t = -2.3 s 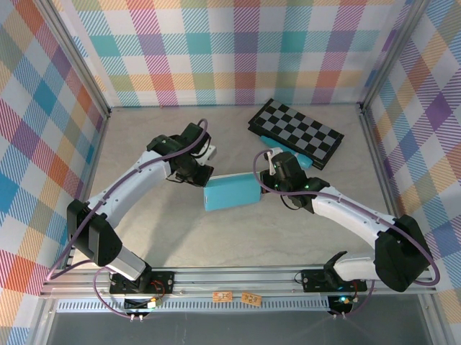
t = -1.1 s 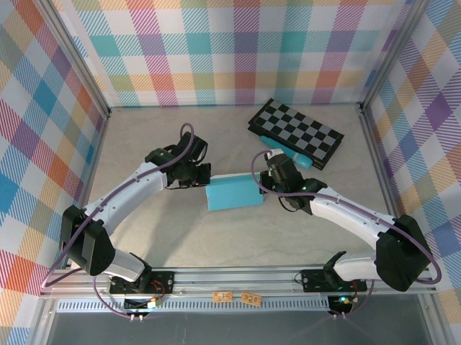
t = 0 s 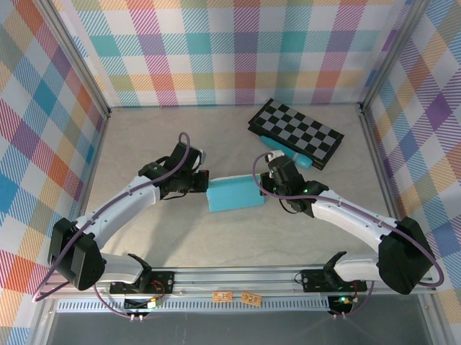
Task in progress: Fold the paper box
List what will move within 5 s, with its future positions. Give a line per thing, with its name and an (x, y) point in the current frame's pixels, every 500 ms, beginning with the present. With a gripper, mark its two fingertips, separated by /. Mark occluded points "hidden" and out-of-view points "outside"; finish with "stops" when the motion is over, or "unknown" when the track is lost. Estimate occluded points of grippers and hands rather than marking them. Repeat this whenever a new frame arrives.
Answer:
robot's right gripper: (263, 177)/(264, 177) (263, 178)/(264, 178) (263, 178)/(263, 178) (263, 178)/(263, 178) (263, 178)/(263, 178) (263, 178)/(263, 178) (265, 187)/(274, 186) (267, 186)/(281, 192) (267, 179)/(273, 197) (265, 180)/(267, 195) (263, 182)/(264, 190)

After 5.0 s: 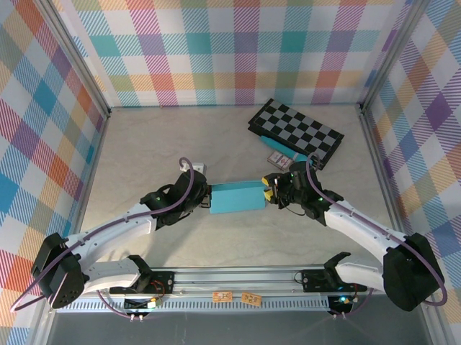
robot's left gripper: (207, 191)/(207, 191) (197, 201)/(208, 201) (195, 205)/(207, 196) (208, 203)/(211, 189) (211, 202)/(212, 192) (211, 201)/(211, 195) (206, 205)/(205, 196) (205, 203)/(205, 193) (204, 201)/(204, 191) (207, 202)/(208, 195) (207, 201)/(208, 197)

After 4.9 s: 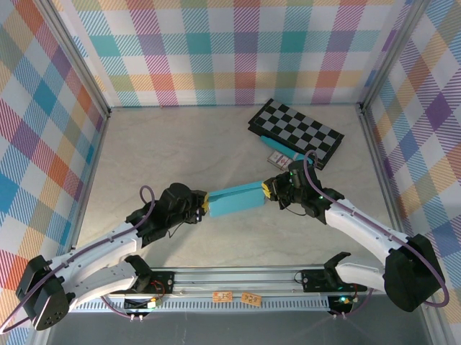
robot's left gripper: (207, 201)/(208, 197) (208, 203)/(208, 199) (209, 205)/(209, 202) (211, 205)/(212, 202) (211, 208)/(212, 203) (202, 211)/(206, 200) (201, 201)/(205, 192) (206, 196)/(209, 193) (202, 199)/(205, 194) (205, 197)/(207, 193) (206, 197)/(207, 196)

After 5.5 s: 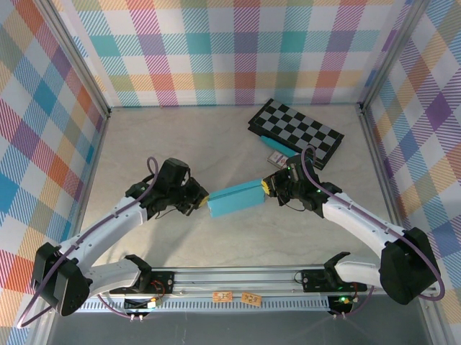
robot's left gripper: (206, 199)/(207, 198) (206, 200)/(207, 199) (205, 201)/(207, 200) (205, 203)/(207, 202) (204, 203)/(205, 202) (204, 204)/(206, 203) (204, 203)/(206, 202) (204, 203)/(206, 202) (204, 203)/(207, 202) (204, 207)/(210, 203) (207, 209)/(212, 206)
robot's right gripper: (263, 185)/(264, 187) (263, 185)/(263, 186) (263, 185)/(263, 186) (262, 185)/(263, 186) (262, 185)/(263, 186) (262, 185)/(263, 187) (262, 186)/(263, 189) (262, 187)/(263, 189) (262, 187)/(263, 190) (262, 190)/(271, 205) (243, 188)/(254, 205)

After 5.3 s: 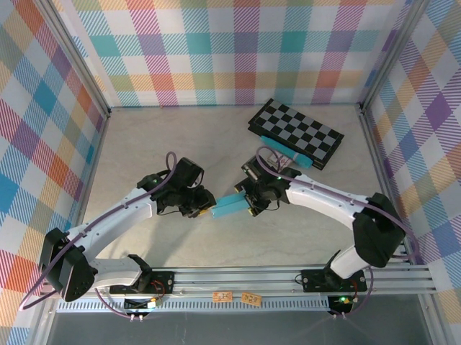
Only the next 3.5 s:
teal paper box: (237, 201) (235, 197) (217, 175) stops
robot's left gripper: (207, 210)/(213, 206) (202, 197)/(210, 191) (185, 194)/(192, 187) (172, 195)/(184, 185) (122, 191)/(149, 178) (131, 202)/(157, 196) (144, 172)/(167, 168) (144, 174)/(168, 170)
robot's right gripper: (239, 192)/(249, 207) (243, 193)/(246, 200) (223, 172)/(228, 184) (246, 177)/(262, 197) (322, 175)/(349, 187) (315, 189)/(340, 194) (310, 168)/(333, 170) (305, 164)/(329, 165)

